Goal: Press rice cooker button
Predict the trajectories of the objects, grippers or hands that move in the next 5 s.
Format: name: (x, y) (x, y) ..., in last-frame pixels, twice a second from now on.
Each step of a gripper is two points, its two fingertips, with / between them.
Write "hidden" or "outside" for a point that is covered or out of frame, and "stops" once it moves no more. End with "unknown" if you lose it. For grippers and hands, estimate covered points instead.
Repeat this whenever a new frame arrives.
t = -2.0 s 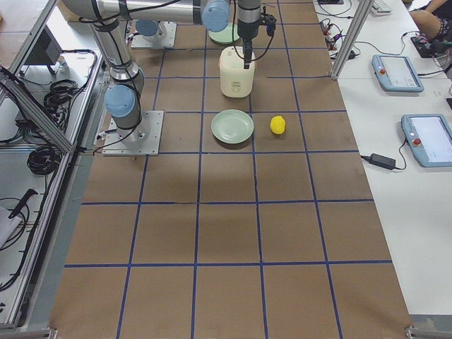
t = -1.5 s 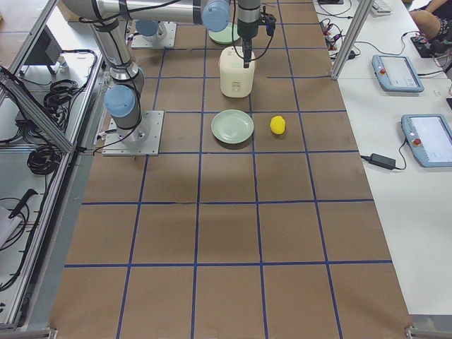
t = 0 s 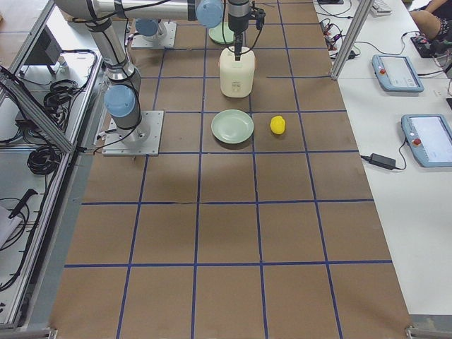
black robot gripper: (237, 61)/(237, 59) (241, 61)/(241, 60) (243, 61)/(243, 60) (245, 61)/(245, 59) stops

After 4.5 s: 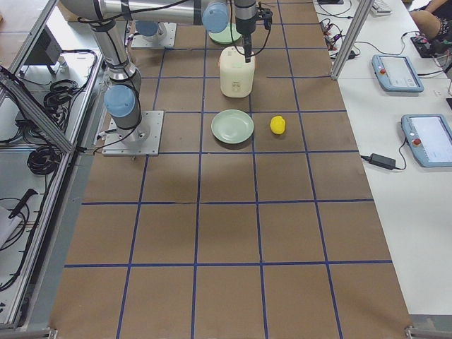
black robot gripper: (248, 62)/(248, 61) (248, 62)/(248, 61) (248, 62)/(248, 61) (247, 62)/(247, 61) (242, 62)/(242, 61) stops

